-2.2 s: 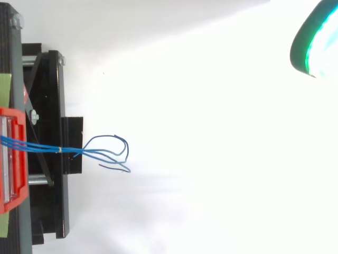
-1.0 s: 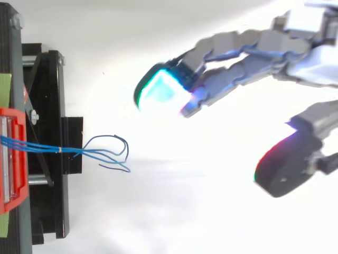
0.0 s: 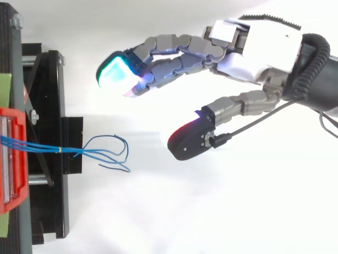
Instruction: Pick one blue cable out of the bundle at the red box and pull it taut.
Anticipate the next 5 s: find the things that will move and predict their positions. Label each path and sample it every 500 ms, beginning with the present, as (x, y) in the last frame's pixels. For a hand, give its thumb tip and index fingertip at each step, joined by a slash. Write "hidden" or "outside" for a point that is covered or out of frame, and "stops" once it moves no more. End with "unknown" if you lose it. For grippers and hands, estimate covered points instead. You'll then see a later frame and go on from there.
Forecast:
robot hand: (166, 145)/(106, 89) (131, 161)/(74, 102) (100, 177)/(51, 123) (85, 187)/(42, 142) (78, 193)/(36, 148) (82, 198)/(43, 159) (85, 204)/(50, 170) (85, 190)/(55, 163) (82, 155)/(54, 135) (83, 160)/(55, 133) (86, 167)/(58, 136)

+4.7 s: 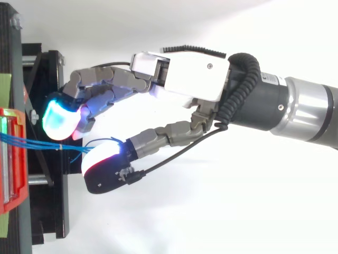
blue cable bundle: (74, 149) (74, 148) (74, 147) (75, 149) (76, 150) (76, 151) (76, 152) (76, 154) (77, 157) (78, 160) (86, 164)
robot hand: (84, 169)/(55, 137) (87, 165)/(60, 135) (88, 172)/(66, 142) (76, 165)/(60, 144) (73, 164)/(59, 145) (73, 173)/(54, 143) (74, 183)/(47, 141) (74, 190)/(43, 140) (74, 185)/(55, 148) (73, 180)/(66, 156) (81, 182)/(78, 162)

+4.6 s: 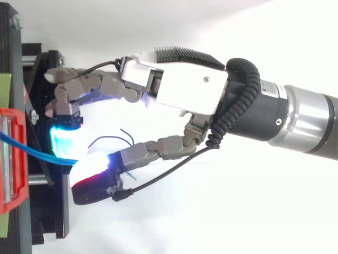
blue cable bundle: (78, 160) (88, 165) (98, 170) (108, 175) (110, 171) (113, 166) (112, 157) (109, 162) (108, 165) (106, 166) (104, 163)
robot hand: (73, 179)/(69, 158) (83, 183)/(80, 164) (94, 187)/(91, 169) (105, 191)/(102, 175) (109, 186)/(108, 171) (114, 182)/(113, 166) (117, 171)/(116, 157) (112, 178)/(111, 160) (113, 181)/(112, 164) (112, 180)/(109, 167) (111, 172)/(110, 163)

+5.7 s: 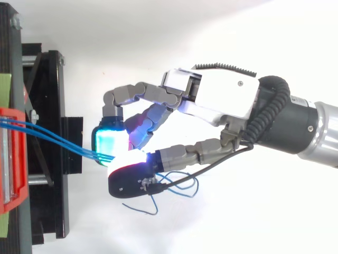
blue cable bundle: (107, 161) (106, 161) (104, 159) (96, 156) (96, 157) (97, 156) (97, 155) (98, 155) (98, 157) stops
robot hand: (111, 170)/(110, 162) (111, 170)/(109, 163) (110, 169)/(108, 160) (111, 169)/(106, 158) (112, 182)/(106, 159) (113, 179)/(107, 162) (113, 176)/(107, 164) (114, 173)/(109, 165) (117, 178)/(113, 168) (119, 185)/(116, 169) (118, 183)/(116, 169)

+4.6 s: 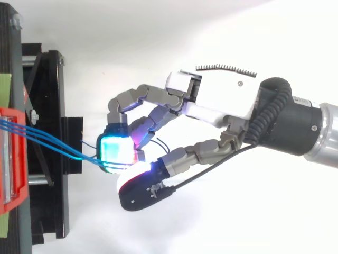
robot hand: (119, 186)/(116, 169) (117, 182)/(116, 169) (115, 178)/(116, 169) (115, 178)/(116, 169) (116, 179)/(116, 170) (116, 181)/(116, 171) (116, 183)/(116, 173) (117, 183)/(116, 172) (116, 181)/(115, 171) (116, 179)/(114, 169) (115, 174)/(107, 165)

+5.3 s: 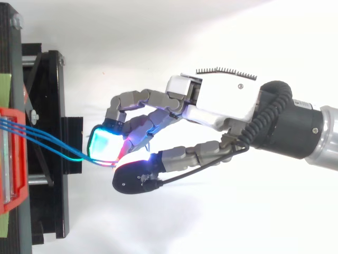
blue cable bundle: (89, 156) (90, 158) (91, 160) (91, 161) (90, 163) (89, 165) (83, 163) (78, 160) (74, 162) (72, 166) (71, 170)
robot hand: (115, 170)/(101, 160) (116, 177)/(104, 163) (117, 183)/(108, 166) (118, 188)/(110, 168) (118, 189)/(111, 171) (119, 190)/(111, 174) (113, 183)/(105, 166) (102, 173)/(93, 153) (97, 181)/(88, 157) (97, 198)/(88, 170) (97, 214)/(88, 183)

